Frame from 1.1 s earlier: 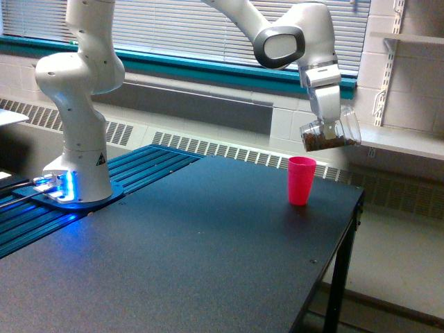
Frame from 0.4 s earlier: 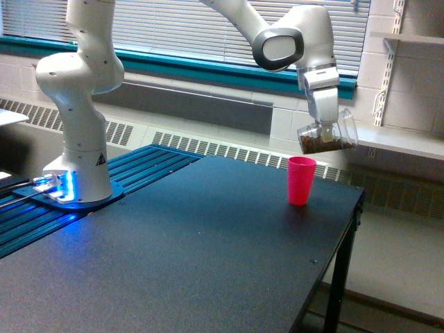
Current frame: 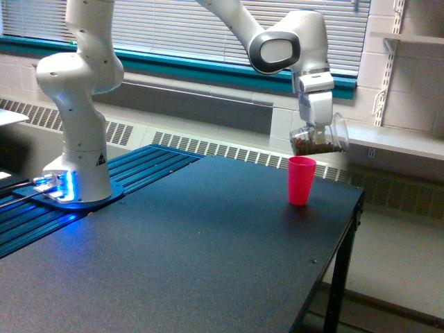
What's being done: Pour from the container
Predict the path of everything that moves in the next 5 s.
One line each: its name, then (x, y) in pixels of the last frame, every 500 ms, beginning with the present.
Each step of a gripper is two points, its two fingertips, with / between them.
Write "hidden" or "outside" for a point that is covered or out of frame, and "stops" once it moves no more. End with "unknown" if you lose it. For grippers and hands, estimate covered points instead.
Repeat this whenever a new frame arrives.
clear plastic cup: (321, 136) (311, 132) (301, 130) (291, 133) (280, 137) (277, 140) (281, 143) (282, 143) (283, 142) (284, 142) (288, 140)
brown nuts: (313, 148) (304, 144) (293, 141) (283, 144) (273, 146) (270, 148) (273, 149) (275, 150) (276, 151) (277, 152) (284, 152)
gripper: (317, 141)/(317, 141) (308, 137)/(307, 137) (299, 134)/(298, 134) (286, 138)/(285, 138) (278, 140)/(277, 140) (274, 142)/(273, 142) (278, 144)/(277, 144) (281, 146)/(280, 145) (282, 144)/(281, 143) (281, 144)/(279, 143) (285, 142)/(283, 142)

